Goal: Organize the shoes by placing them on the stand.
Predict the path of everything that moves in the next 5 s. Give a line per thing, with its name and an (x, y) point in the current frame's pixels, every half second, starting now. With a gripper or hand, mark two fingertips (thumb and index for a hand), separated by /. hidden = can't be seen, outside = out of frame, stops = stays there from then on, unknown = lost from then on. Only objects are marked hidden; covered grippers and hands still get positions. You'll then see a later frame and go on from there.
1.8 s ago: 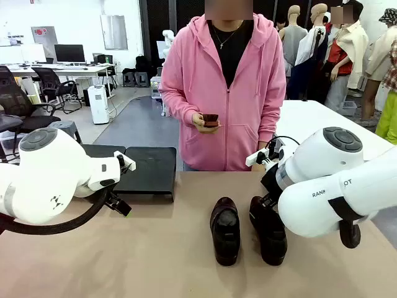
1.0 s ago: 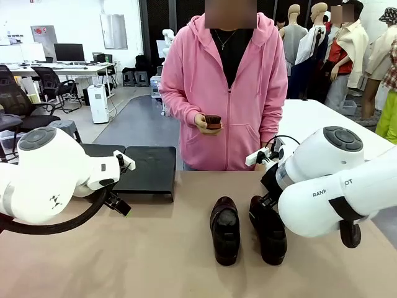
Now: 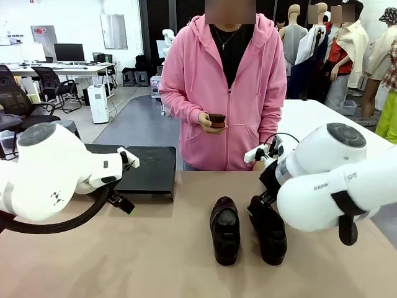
dark brown leather loafer: (225, 230) (225, 230) (225, 230) (225, 230) (225, 230) (225, 219) (220, 162) (215, 140) (210, 140) (212, 138) (217, 136)
wooden shoe brush: (217, 120) (216, 121) (215, 122) (209, 123) (195, 124) (190, 125) (190, 124) (190, 118) (191, 114) (198, 110) (205, 110)
hand on the left: (210, 124)/(226, 125) (209, 125)/(225, 126) (208, 126)/(224, 127) (201, 126)/(217, 127) (187, 126)/(204, 128) (181, 127)/(198, 130) (182, 126)/(198, 128) (182, 120)/(198, 124) (184, 114)/(198, 122) (196, 103)/(203, 114) (206, 103)/(209, 113)
hand on the right: (253, 169)/(259, 175) (252, 169)/(257, 175) (248, 167)/(251, 173) (234, 167)/(236, 178) (230, 203)/(245, 228) (232, 212)/(242, 234) (227, 151)/(236, 172) (223, 129)/(229, 150) (219, 128)/(223, 150) (221, 125)/(225, 149) (226, 124)/(230, 148)
robot's left gripper: (131, 212)/(112, 198) (105, 188)/(93, 177) (18, 165)/(4, 161) stops
robot's right gripper: (270, 197)/(250, 211) (316, 157)/(297, 164) outside outside/(393, 167) (395, 171)/(370, 175) (375, 162)/(349, 166) outside outside outside outside/(394, 173) (358, 168)/(327, 165)

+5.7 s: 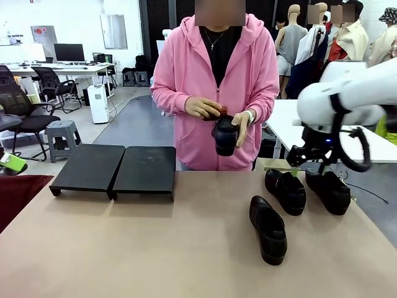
dark brown leather loafer: (226, 134) (227, 134) (227, 133) (230, 131) (231, 130) (223, 130) (221, 141) (220, 151) (223, 199) (223, 226) (223, 228)
black leather shoe: (287, 191) (287, 191) (287, 191) (287, 191) (287, 192) (318, 174) (316, 179) (315, 183) (373, 180) (386, 179) (329, 160)
wooden shoe brush: (215, 112) (217, 112) (219, 110) (223, 109) (228, 109) (216, 106) (210, 102) (204, 98) (208, 103) stops
hand on the left: (220, 106)/(219, 114) (223, 106)/(222, 114) (225, 105)/(224, 112) (230, 104)/(229, 111) (235, 103)/(234, 110) (221, 100)/(220, 107) (210, 97)/(214, 103) (200, 93)/(207, 99) (203, 97)/(209, 105) stops
hand on the right: (234, 124)/(238, 147) (236, 124)/(240, 147) (236, 124)/(239, 147) (239, 121)/(242, 144) (241, 119)/(243, 142) (233, 119)/(236, 142) (230, 129)/(235, 152) (228, 140)/(234, 163) (232, 192)/(238, 217) (232, 208)/(240, 230) (228, 178)/(235, 193)
robot's right gripper: (321, 174)/(295, 174) (315, 177)/(291, 177) (316, 187)/(294, 187) (307, 190)/(297, 190) (303, 189)/(302, 189) (342, 174)/(341, 174) (377, 187)/(376, 187) (340, 182)/(339, 182) outside outside (368, 160)/(367, 159)

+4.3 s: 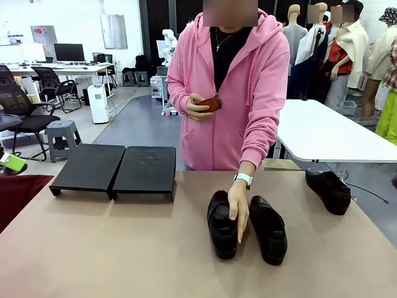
dark brown leather loafer: (269, 230) (269, 230) (269, 230) (269, 230) (269, 230) (269, 230) (269, 230) (270, 228) (268, 204) (249, 147) (230, 130)
black leather shoe: (396, 181) (371, 176) (265, 135) (210, 195) (171, 232) (165, 238) (167, 244) stops
hand on the right: (233, 219)/(239, 242) (232, 192)/(242, 212) (222, 158)/(226, 165) outside outside outside (267, 194)/(279, 206) (276, 225)/(296, 247) (279, 202)/(290, 224) (258, 142)/(263, 157) (239, 119)/(242, 139)
robot's right gripper: outside outside/(396, 178) (287, 146)/(287, 146) (210, 204)/(209, 204) (189, 234)/(188, 234) (179, 238)/(178, 238) (184, 241)/(173, 240) (190, 217)/(164, 226) (193, 217)/(163, 234) (205, 212)/(173, 224) (210, 214)/(177, 227)

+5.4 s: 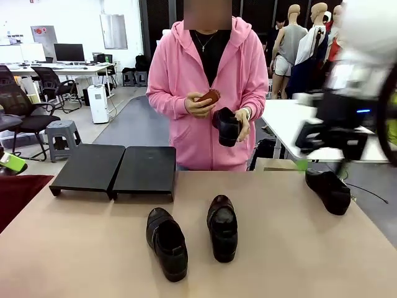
dark brown leather loafer: (227, 127) (226, 129) (227, 127) (234, 126) (243, 127) (244, 128) (239, 128) (237, 129) (238, 128) (239, 126) (241, 124)
wooden shoe brush: (208, 98) (207, 101) (207, 100) (216, 100) (231, 102) (237, 105) (229, 103) (228, 103) (230, 104) (231, 103) (233, 102)
hand on the left: (203, 95)/(211, 100) (201, 97)/(210, 103) (202, 97)/(211, 102) (212, 95)/(221, 101) (231, 95)/(236, 102) (242, 99)/(241, 106) (233, 98)/(234, 106) (231, 99)/(233, 107) (233, 99)/(235, 106) (234, 98)/(235, 105) (236, 97)/(238, 103)
hand on the right: (236, 117)/(239, 140) (236, 122)/(236, 145) (236, 119)/(237, 142) (245, 118)/(246, 142) (254, 119)/(256, 143) (256, 120)/(257, 144) (250, 121)/(252, 144) (248, 122)/(249, 146) (249, 121)/(250, 145) (250, 118)/(252, 142) (252, 116)/(254, 140)
robot's left gripper: (21, 167)/(6, 162) (21, 167)/(6, 162) (21, 167)/(6, 162) (21, 167)/(6, 162) (87, 173)/(61, 172) (174, 203)/(141, 209) (172, 203)/(138, 210) (197, 226)/(165, 238) (197, 221)/(170, 234) (192, 230)/(172, 240) (186, 234)/(179, 237)
robot's right gripper: (320, 176)/(285, 172) outside/(394, 172) outside/(385, 171) outside/(388, 171) stops

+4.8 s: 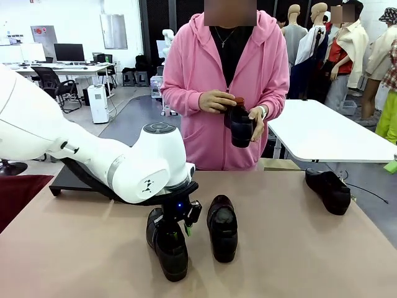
dark brown leather loafer: (239, 125) (242, 124) (243, 123) (243, 121) (242, 120) (240, 119) (240, 119) (240, 118) (239, 116) stops
black leather shoe: (167, 244) (164, 241) (137, 232) (106, 217) (113, 197) (119, 171) (126, 161) (130, 165) (132, 169) stops
wooden shoe brush: (231, 103) (234, 102) (234, 101) (233, 100) (232, 99) (229, 98) (228, 97) (228, 97) (227, 97) stops
hand on the left: (234, 97)/(236, 104) (238, 95)/(239, 102) (237, 94)/(239, 101) (236, 94)/(237, 100) (235, 92)/(237, 99) (232, 92)/(233, 98) (231, 91)/(233, 97) (231, 91)/(233, 96) (230, 91)/(231, 97) stops
hand on the right: (251, 117)/(252, 140) (254, 115)/(256, 139) (255, 114)/(257, 138) (255, 112)/(257, 136) (254, 111)/(256, 136) (252, 111)/(255, 135) (252, 111)/(255, 134) (252, 109)/(255, 133) (251, 107)/(253, 132) stops
robot's left gripper: (189, 233)/(177, 238) (181, 231)/(179, 231) (154, 224)/(153, 224) (118, 219)/(117, 219) (125, 215)/(123, 215) (134, 156)/(132, 156) (137, 156)/(136, 156) (139, 158)/(138, 158) (140, 157)/(132, 156) (147, 154)/(127, 151) (150, 167)/(122, 167)

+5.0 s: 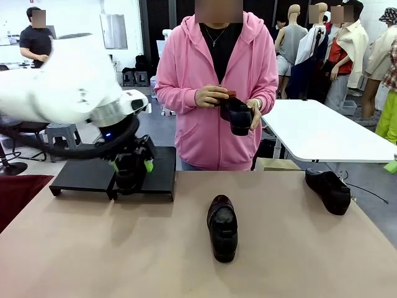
dark brown leather loafer: (237, 115) (238, 115) (239, 115) (245, 115) (246, 116) (246, 117) (246, 118) (245, 117) (243, 117) (242, 117) (240, 116)
wooden shoe brush: (225, 97) (226, 97) (228, 97) (232, 96) (235, 96) (234, 96) (233, 96) (233, 97) (232, 97) (228, 97) (224, 97)
hand on the left: (227, 91)/(228, 97) (228, 91)/(230, 97) (231, 91)/(232, 97) (236, 91)/(238, 97) (238, 91)/(240, 97) (238, 92)/(240, 98) (237, 92)/(239, 99) (237, 93)/(238, 99) (235, 93)/(236, 100) (231, 93)/(232, 100) (227, 92)/(229, 100)
hand on the right: (249, 106)/(252, 130) (249, 105)/(252, 129) (250, 105)/(254, 129) (256, 104)/(261, 129) (257, 107)/(260, 131) (258, 108)/(260, 132) (259, 109)/(261, 133) (257, 109)/(259, 133) (256, 109)/(257, 133) (254, 108)/(257, 132) (253, 107)/(256, 131)
robot's left gripper: (150, 167)/(122, 167) (102, 192)/(75, 202) (83, 155)/(62, 178) (90, 164)/(67, 183) stops
robot's right gripper: outside/(388, 172) outside/(388, 171) outside/(388, 171) outside/(388, 171) outside/(388, 171) (379, 180)/(345, 163) (356, 162)/(323, 156) (352, 169)/(321, 166) (341, 181)/(314, 178) (334, 188)/(308, 185) (330, 189)/(311, 187)

